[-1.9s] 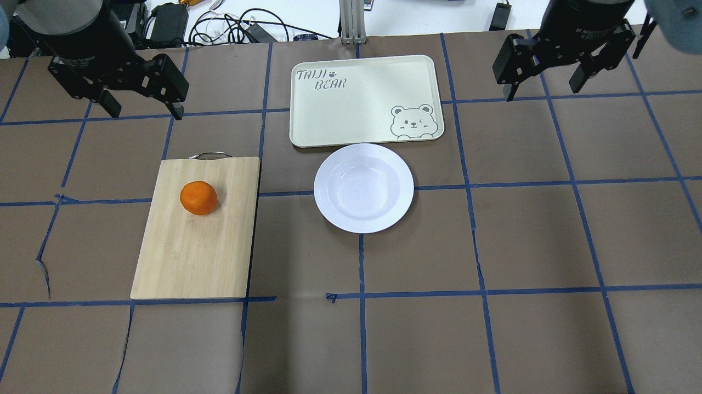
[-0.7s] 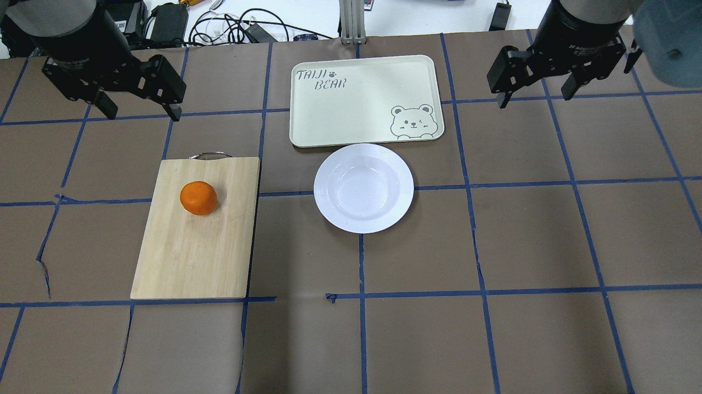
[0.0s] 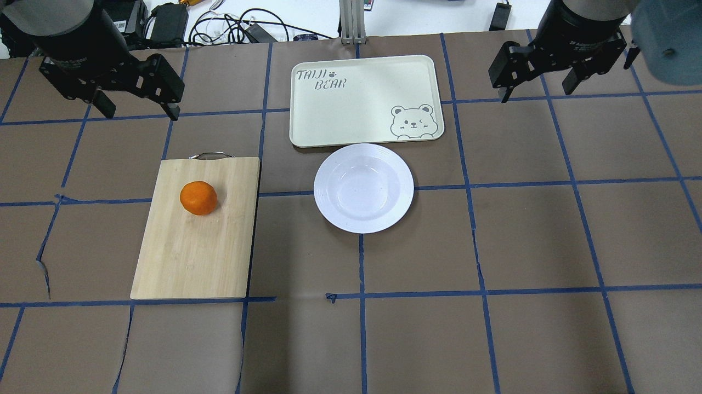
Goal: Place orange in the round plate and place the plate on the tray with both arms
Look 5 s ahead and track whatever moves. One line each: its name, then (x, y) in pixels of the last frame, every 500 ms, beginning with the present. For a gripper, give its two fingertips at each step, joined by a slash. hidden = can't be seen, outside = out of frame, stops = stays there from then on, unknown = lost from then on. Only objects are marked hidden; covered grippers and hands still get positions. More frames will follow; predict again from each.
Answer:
orange: (199, 198) (199, 198) (199, 198) (199, 198) (199, 198) (199, 198) (199, 198) (199, 197) (200, 194) (209, 169) (266, 144)
robot's left gripper: (113, 113)/(172, 114) (110, 114)/(170, 114) (120, 139)/(175, 137) (137, 172)/(186, 167) (153, 184)/(198, 177) (167, 186)/(208, 177) (177, 197)/(216, 187) (184, 200)/(219, 190) (185, 193)/(215, 185) (184, 165)/(215, 155) (253, 145)/(283, 131)

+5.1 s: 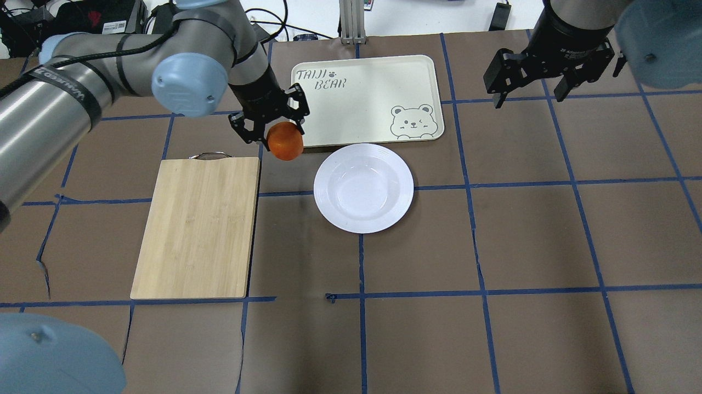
orange: (285, 141) (337, 163) (353, 173) (354, 179) (357, 195) (356, 201) (360, 201) (364, 201) (367, 201) (363, 197) (353, 179)
white round plate: (363, 188) (363, 188) (363, 188) (363, 188) (363, 188) (363, 188) (363, 188) (363, 188) (363, 188) (364, 186) (364, 170)
robot's left gripper: (267, 146)/(297, 132) (329, 172)/(357, 157) (347, 183)/(374, 169) (328, 158)/(367, 143) (255, 124)/(298, 112) (181, 113)/(229, 99) (152, 118)/(204, 106) (148, 125)/(200, 113) (148, 126)/(200, 115) (150, 130)/(201, 119) (150, 131)/(202, 120)
robot's right gripper: (498, 103)/(554, 97) (499, 106)/(555, 100) (499, 106)/(555, 101) (492, 113)/(545, 108) (447, 124)/(491, 127) (413, 152)/(452, 159) (389, 171)/(426, 181) (387, 189)/(423, 198) (390, 196)/(414, 203) (391, 192)/(400, 196) (392, 178)/(394, 179)

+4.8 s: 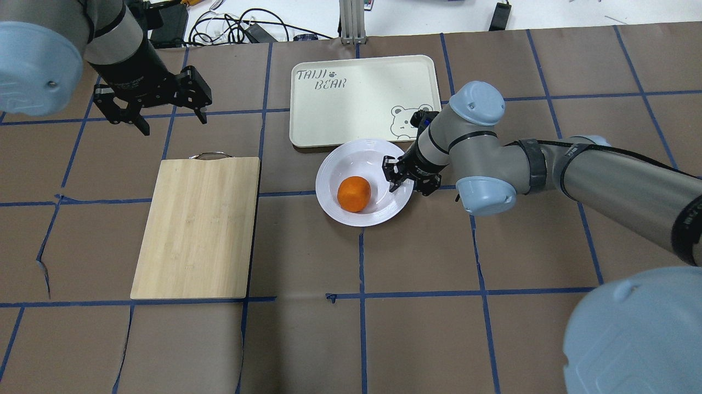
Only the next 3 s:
orange: (354, 194) (351, 155) (348, 116) (346, 88) stops
white round plate: (364, 183) (363, 150) (361, 118) (360, 94) stops
robot's right gripper: (392, 185)/(397, 187) (389, 155)/(391, 156) (386, 111)/(388, 112) (389, 95)/(390, 96) (385, 92)/(402, 101) (418, 77)/(457, 83) (443, 80)/(493, 81)

